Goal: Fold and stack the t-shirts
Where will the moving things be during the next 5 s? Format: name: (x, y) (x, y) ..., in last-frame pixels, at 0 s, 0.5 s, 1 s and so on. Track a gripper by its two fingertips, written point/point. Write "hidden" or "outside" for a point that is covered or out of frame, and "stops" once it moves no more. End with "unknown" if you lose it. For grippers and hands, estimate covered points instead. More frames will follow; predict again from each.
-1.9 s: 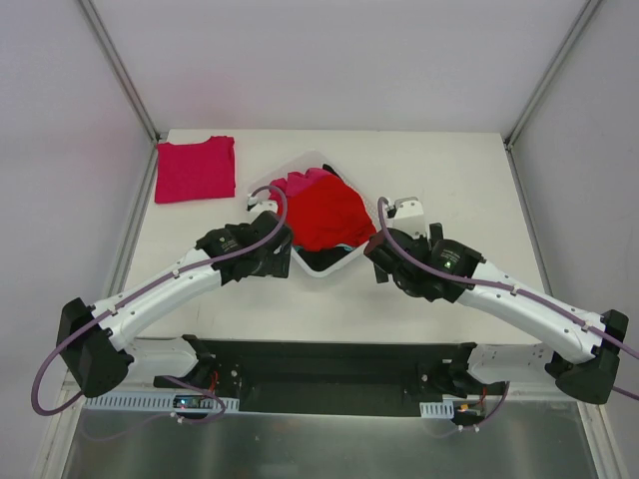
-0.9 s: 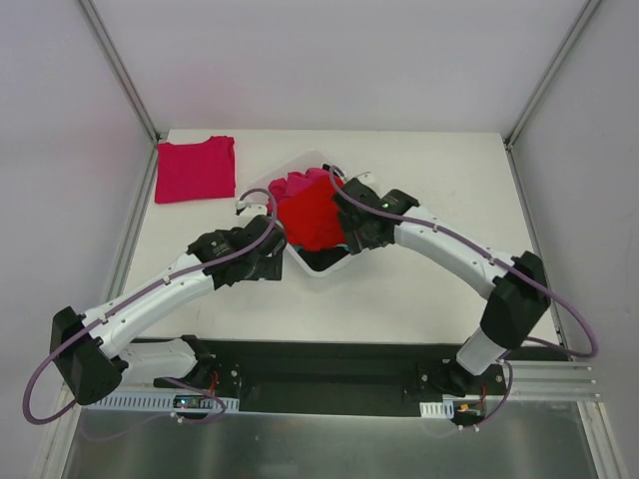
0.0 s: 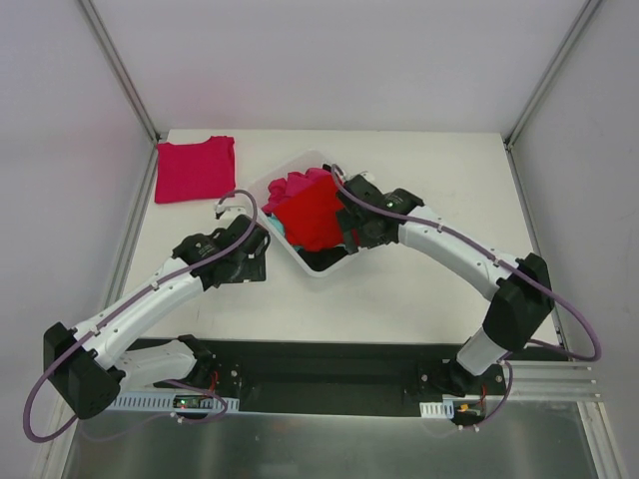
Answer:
white laundry basket: (316, 214) (316, 214) (316, 214) (316, 214) (316, 214) (316, 214) (316, 214) (317, 213) (324, 209) (356, 198) (425, 174)
red t-shirt: (324, 215) (324, 215) (324, 215) (324, 215) (324, 215) (324, 215) (324, 215) (326, 214) (333, 209) (362, 197) (428, 174)
robot's left gripper: (213, 271)/(252, 271) (214, 272)/(253, 271) (215, 272)/(254, 272) (207, 274)/(247, 272) (173, 274)/(212, 261) (160, 277)/(198, 261) (157, 279)/(194, 261) (158, 279)/(196, 261) (160, 278)/(197, 260) stops
robot's right gripper: (358, 245)/(389, 234) (365, 210)/(394, 202) (356, 213)/(381, 203) (336, 225)/(360, 211) (329, 230)/(353, 212) (298, 249)/(320, 229) (279, 257)/(300, 237) (279, 265)/(298, 247) (298, 255)/(301, 252) (328, 237)/(331, 235) (387, 195)/(390, 194)

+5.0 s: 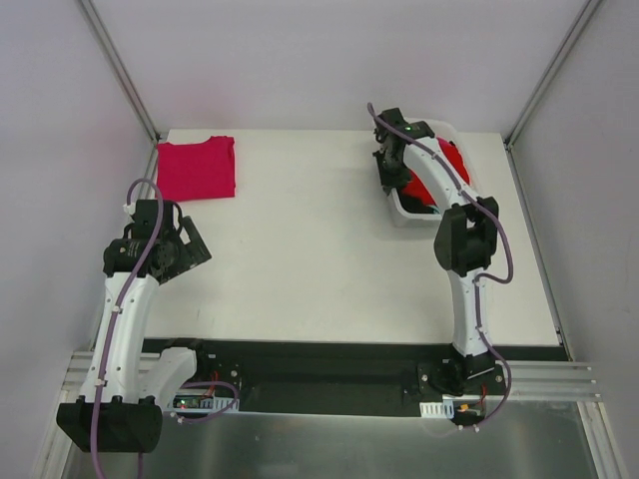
white laundry basket: (429, 173) (465, 175) (478, 171) (494, 173) (480, 171) stops
red t-shirt: (432, 173) (469, 179) (480, 175) (496, 175) (481, 174) (474, 173) stops
robot's left gripper: (164, 277)/(201, 258) (168, 274)/(205, 256) (168, 269)/(206, 251) (175, 264)/(213, 248) (178, 263)/(216, 248) (179, 264)/(218, 249) (179, 264)/(218, 249) (180, 265)/(219, 250) (182, 265)/(220, 250) (184, 265)/(223, 251) (188, 263)/(226, 249)
robot's right gripper: (390, 194)/(393, 193) (418, 194)/(422, 194) (426, 195)/(430, 195) (444, 192)/(448, 192) (430, 193)/(433, 193) (422, 194)/(428, 194) (410, 202)/(436, 200) (420, 179)/(448, 177) (461, 167)/(484, 167) (475, 185)/(479, 186) (478, 187)/(478, 187)

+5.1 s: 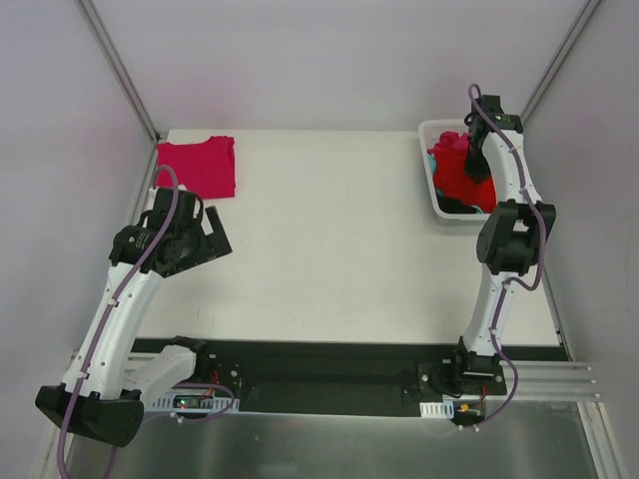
red t-shirt: (474, 178) (471, 167) (338, 222) (358, 230) (348, 237) (350, 235) (380, 244) stops
robot's left gripper: (189, 263)/(227, 249) (195, 269)/(233, 255) (204, 270)/(242, 258) (204, 270)/(242, 258) (201, 270)/(240, 257) (201, 269)/(239, 257) (203, 269)/(241, 258) (206, 271)/(244, 259) (201, 270)/(240, 258) (191, 269)/(228, 256) (191, 269)/(229, 256)
robot's right gripper: (481, 182)/(481, 182) (477, 126)/(477, 126) (366, 169)/(366, 169) (443, 159)/(443, 159) (375, 182)/(375, 182) (391, 194)/(410, 186) (369, 228)/(387, 217) (350, 262)/(358, 256) (344, 261)/(351, 256) (351, 259)/(356, 256) (350, 259)/(354, 256)

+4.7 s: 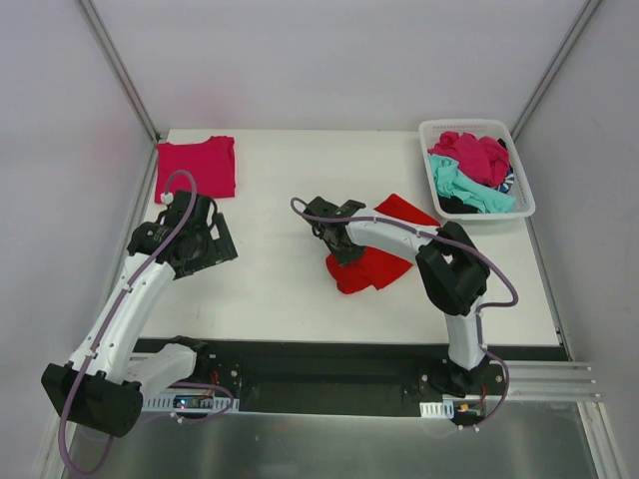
robot's right gripper: (352, 262)/(356, 259) (350, 258)/(354, 256) (353, 257)/(356, 254) (358, 255)/(360, 253) (354, 258)/(355, 257) (356, 256)/(357, 256) (357, 256)/(359, 255) (357, 259)/(359, 257) (362, 262)/(362, 262) (353, 200)/(353, 200) (378, 220)/(378, 220)

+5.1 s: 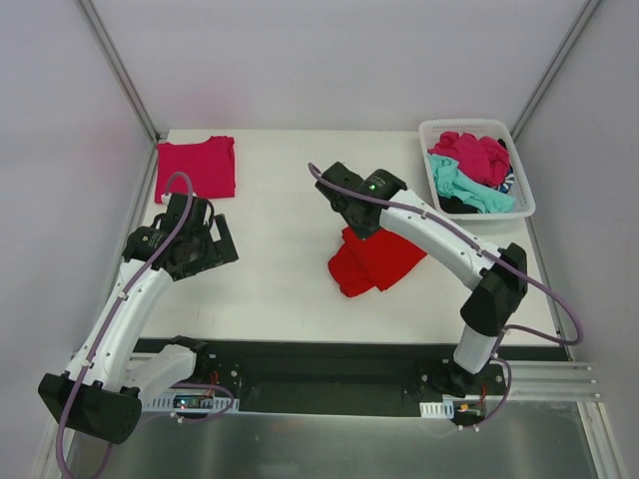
red t-shirt: (383, 246) (383, 246) (383, 246) (383, 246) (383, 246) (379, 239) (372, 229) (398, 225) (461, 246) (429, 264) (349, 239)
robot's left gripper: (195, 270)/(232, 257) (195, 270)/(232, 258) (195, 270)/(232, 258) (195, 270)/(232, 258) (195, 270)/(233, 257) (195, 270)/(233, 257) (196, 269)/(234, 257) (203, 271)/(241, 259) (211, 272)/(249, 262) (212, 274)/(250, 263) (209, 280)/(246, 268)
robot's right gripper: (373, 229)/(375, 228) (355, 242)/(367, 234) (350, 247)/(359, 241) (353, 249)/(361, 244) (359, 242)/(360, 242) (358, 211)/(358, 211) (394, 171)/(394, 171) (427, 139)/(427, 139) (586, 166)/(586, 166) (379, 151)/(379, 151) (334, 158)/(334, 158)

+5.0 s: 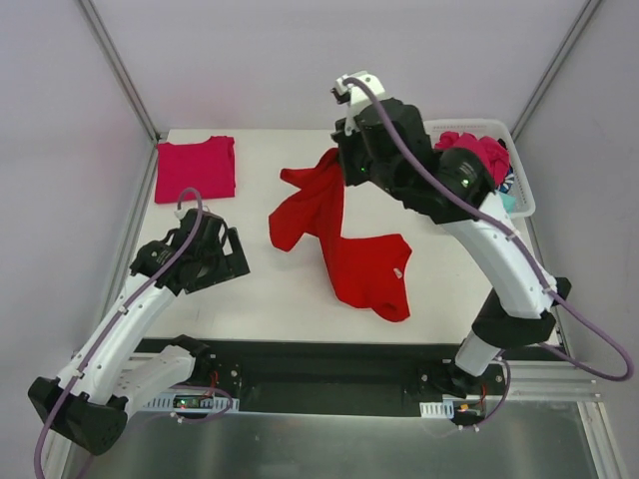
red t-shirt: (343, 237) (354, 255) (351, 257) (347, 259) (349, 265) (352, 271) (354, 277) stops
robot's left gripper: (206, 281)/(243, 269) (176, 282)/(206, 258) (176, 282)/(205, 257) (183, 282)/(210, 256) (213, 281)/(245, 262) (217, 280)/(249, 261) (214, 280)/(247, 262) (215, 281)/(247, 263) (224, 287)/(259, 273) stops
robot's right gripper: (338, 155)/(338, 155) (364, 173)/(364, 173) (298, 203)/(298, 203) (293, 216)/(293, 216) (429, 223)/(429, 223) (391, 218)/(391, 218) (300, 241)/(311, 231) (325, 239)/(346, 224) (380, 255)/(398, 250) (386, 269)/(398, 266) (377, 263)/(385, 261)

